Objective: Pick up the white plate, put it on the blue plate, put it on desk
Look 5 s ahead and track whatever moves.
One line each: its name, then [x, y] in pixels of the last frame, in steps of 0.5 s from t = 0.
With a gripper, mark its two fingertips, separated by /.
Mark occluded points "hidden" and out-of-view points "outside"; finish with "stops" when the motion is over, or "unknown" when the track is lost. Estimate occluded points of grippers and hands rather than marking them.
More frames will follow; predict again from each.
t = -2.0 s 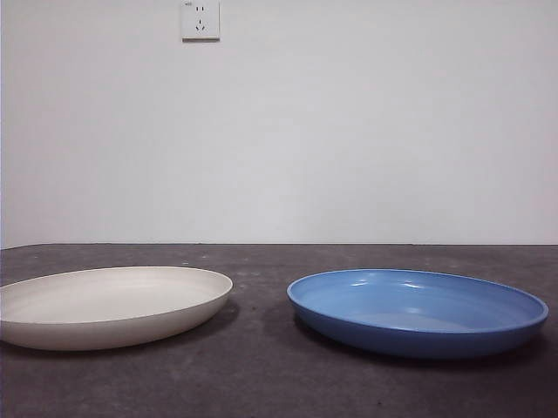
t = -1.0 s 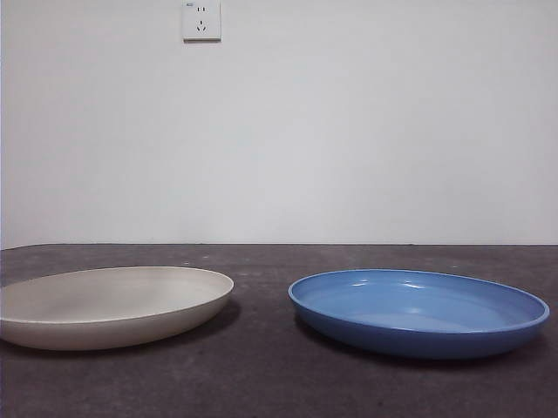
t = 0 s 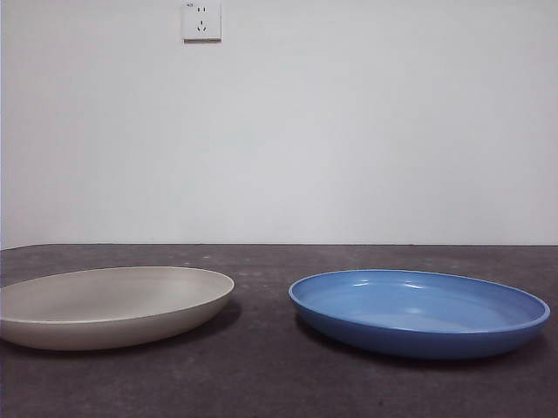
white plate: [110, 307] [110, 307] [110, 307] [110, 307] [110, 307] [110, 307] [110, 306] [125, 277] [172, 227] [298, 197] [390, 236]
left gripper: outside outside outside [75, 136]/[0, 170] [80, 212]/[0, 246] [91, 250]/[0, 282] [65, 274]/[8, 287] [36, 282]/[24, 285] [79, 226]/[63, 231] [195, 194]/[180, 197] [278, 219]/[263, 220]

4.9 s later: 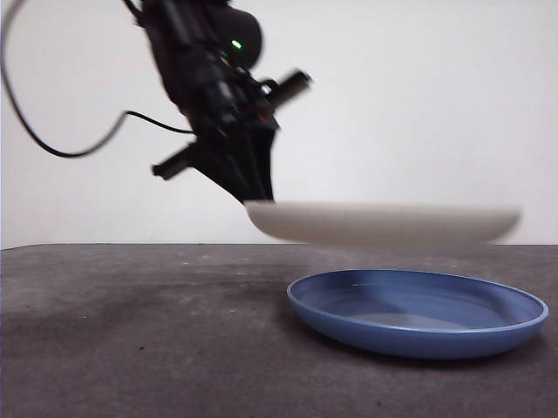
white plate: [383, 225] [407, 264] [421, 284] [417, 292] stops
left gripper: [270, 209]/[255, 210] [299, 245]/[284, 244] [313, 263]/[298, 260] [332, 258]/[294, 267] [362, 214]/[282, 246] [340, 85]/[262, 133] outside outside outside outside outside

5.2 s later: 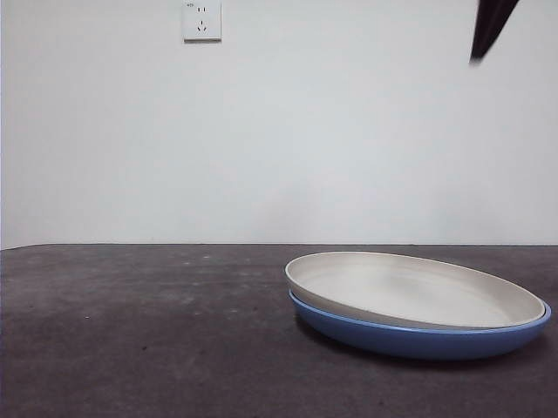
white plate: [413, 295] [413, 295] [413, 295] [413, 295] [413, 295] [410, 296] [399, 286] [351, 242] [278, 257] [269, 284] [269, 291]
blue plate: [418, 313] [418, 313] [418, 313] [418, 313] [418, 313] [416, 314] [404, 304] [355, 260] [282, 275] [273, 301] [272, 308]
right gripper: [473, 63]/[556, 106] [453, 184]/[540, 228] [443, 241]/[528, 281] [437, 259]/[515, 294] [456, 275]/[507, 295] [484, 296]/[506, 297] [488, 293]/[505, 288] [446, 249]/[464, 244] [379, 263]/[396, 259] [365, 286]/[389, 289] [355, 290]/[394, 308]

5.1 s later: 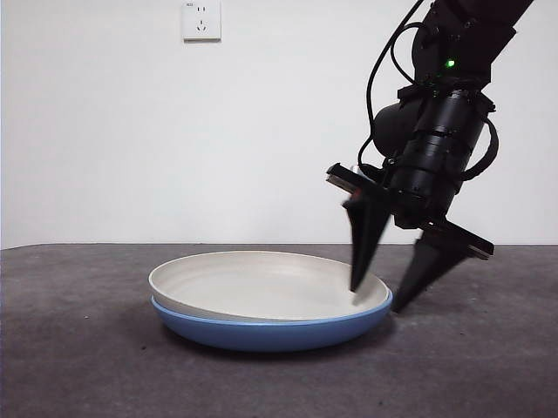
right gripper: [353, 291]/[395, 312] [389, 183]/[471, 208] [484, 0]/[555, 24] outside outside outside outside outside outside outside outside

